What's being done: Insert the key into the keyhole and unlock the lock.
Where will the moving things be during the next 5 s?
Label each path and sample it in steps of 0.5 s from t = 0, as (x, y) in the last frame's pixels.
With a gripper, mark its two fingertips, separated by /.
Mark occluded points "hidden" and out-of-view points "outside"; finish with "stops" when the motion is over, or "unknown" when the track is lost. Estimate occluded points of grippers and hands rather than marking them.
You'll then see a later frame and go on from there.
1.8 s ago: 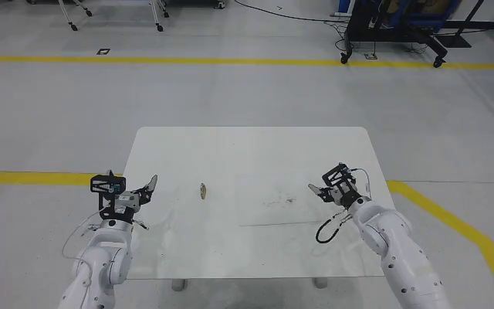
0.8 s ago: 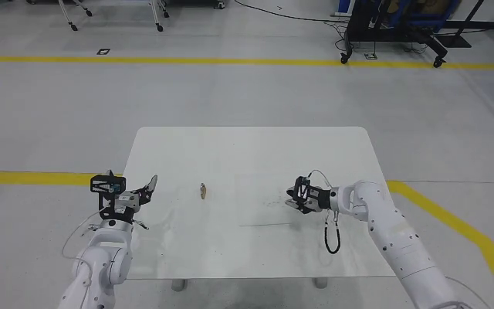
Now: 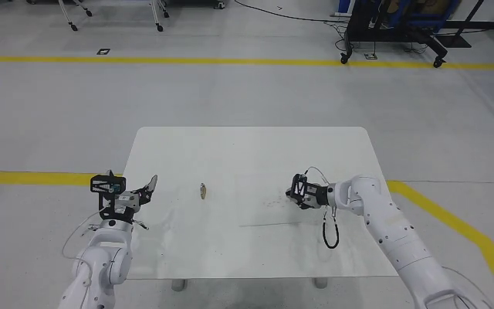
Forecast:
small silver key: (290, 200) (292, 190) (292, 185) (288, 180) (284, 171) (258, 161) (257, 159) (260, 156) (262, 153) (263, 153) (262, 157)
robot's left gripper: (112, 172)/(162, 178) (112, 172)/(162, 178) (112, 172)/(162, 178) (112, 172)/(162, 178) (133, 169)/(179, 180) (208, 150)/(217, 186) (229, 147)/(233, 182) (233, 157)/(229, 179) (245, 161)/(225, 165) (250, 160)/(229, 161) (256, 161)/(245, 167)
robot's right gripper: (286, 198)/(286, 198) (289, 190)/(289, 189) (293, 186)/(293, 185) (292, 173)/(292, 173) (289, 171)/(289, 171) (262, 154)/(262, 154) (262, 153)/(262, 153) (261, 154)/(261, 153) (269, 145)/(269, 145) (267, 147)/(267, 146) (263, 152)/(263, 152)

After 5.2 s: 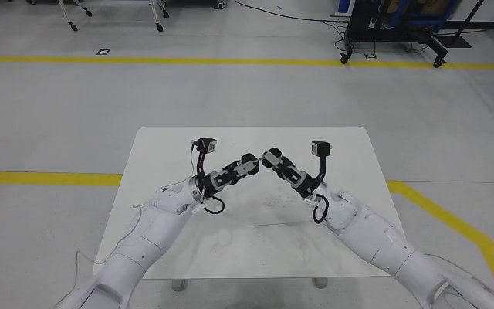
small silver key: (262, 158) (262, 160) (262, 161) (263, 162) (267, 169) (273, 178) (274, 180) (274, 182) (275, 183) (285, 177) (296, 167)
robot's left gripper: (257, 161)/(252, 165) (259, 163)/(257, 165) (259, 163)/(259, 163) (258, 161)/(258, 161) (268, 173)/(268, 173) (271, 181)/(271, 181) (272, 184)/(272, 184) (272, 184)/(272, 184) (273, 184)/(273, 184) (269, 168)/(270, 178) (247, 154)/(248, 179)
robot's right gripper: (265, 152)/(265, 152) (262, 156)/(262, 156) (264, 157)/(264, 157) (272, 162)/(267, 157) (282, 206)/(287, 175) (283, 202)/(287, 175) (274, 193)/(275, 184) (277, 185)/(278, 180) (276, 183)/(276, 183) (281, 178)/(281, 178) (302, 164)/(302, 164)

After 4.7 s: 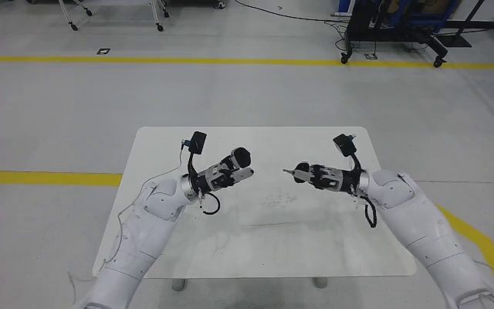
small silver key: (291, 172) (299, 163) stops
brass padlock: hidden hidden (203, 191) (203, 191) (203, 191) (204, 190) (206, 189) (205, 188) (206, 187) (208, 186) (212, 184)
robot's left gripper: (249, 155)/(250, 176) (248, 154)/(250, 181) (165, 162)/(193, 196) (188, 184)/(212, 210) (197, 187)/(210, 196) (201, 187)/(210, 194) (205, 188)/(205, 188) (204, 187)/(205, 187) (204, 184)/(208, 187) (206, 182)/(207, 182) (210, 172)/(210, 172)
robot's right gripper: (293, 173)/(293, 173) (302, 164)/(302, 164) stops

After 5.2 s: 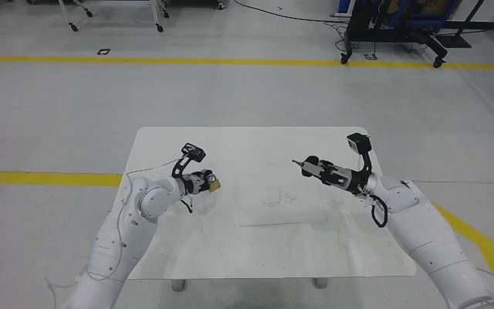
small silver key: (299, 163) (296, 153) (285, 141) (264, 133) (255, 132) (252, 134) (266, 143) (279, 153) (269, 169) (257, 179) (257, 177)
brass padlock: (214, 184) (225, 178) (235, 171) (245, 163) (249, 158) stops
robot's left gripper: (214, 178)/(215, 178) (229, 168)/(230, 168) (236, 169)/(236, 169) (246, 160)/(246, 159) (251, 154)/(251, 154) (251, 150)/(251, 150) (253, 149)/(253, 148) (250, 150)/(250, 150) stops
robot's right gripper: (302, 165)/(302, 164) (298, 147)/(298, 147) (284, 147)/(284, 147) (265, 130)/(265, 130) (257, 133)/(257, 134) (255, 135)/(254, 135) (257, 134)/(257, 134) (285, 160)/(285, 160) (283, 161)/(283, 161) (259, 185)/(259, 185) (264, 181)/(264, 181)

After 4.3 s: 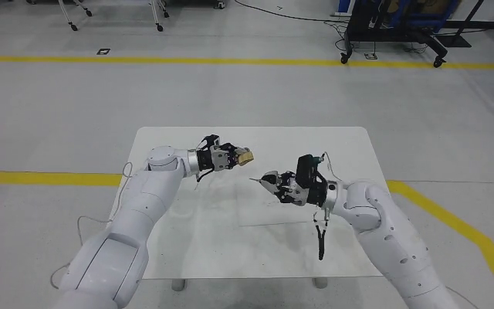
small silver key: (256, 180) (257, 178) (258, 176) (257, 171) (254, 167) stops
robot's right gripper: (259, 182)/(259, 182) (264, 181)/(264, 181) (260, 179)/(260, 178) (261, 170)/(261, 170) (254, 168)/(254, 168) (251, 169)/(251, 169) (254, 166)/(254, 166) stops

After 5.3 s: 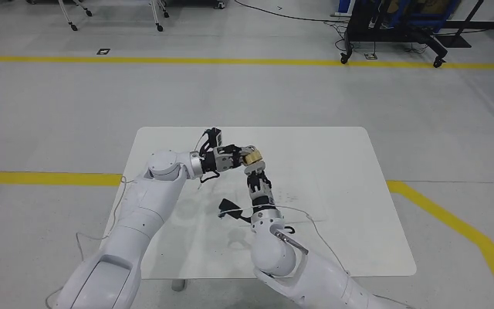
small silver key: (255, 163) hidden hidden (249, 158) (249, 159) (249, 159) (246, 155) (242, 141) (245, 147) (247, 150) (247, 152)
brass padlock: (252, 155) (249, 155) (248, 153) (245, 148) (246, 150) (245, 151) (244, 149) (238, 137) (241, 141) (243, 144) (244, 146)
robot's left gripper: (256, 152)/(256, 152) (254, 150)/(254, 150) (251, 146)/(251, 146) (249, 142)/(249, 141) (249, 144)/(249, 143) (249, 144)/(249, 144) (247, 143)/(247, 142) (238, 130)/(238, 129) (242, 134)/(242, 133) (243, 138)/(243, 138) (244, 140)/(244, 139)
robot's right gripper: (257, 162)/(256, 162) (263, 177)/(249, 154) (262, 181)/(252, 153) (253, 199)/(264, 166) (251, 182)/(251, 181) (249, 167)/(249, 166) (248, 166)/(248, 165) (246, 189)/(261, 146) (243, 185)/(258, 147) (245, 167)/(254, 149) (247, 161)/(251, 151)

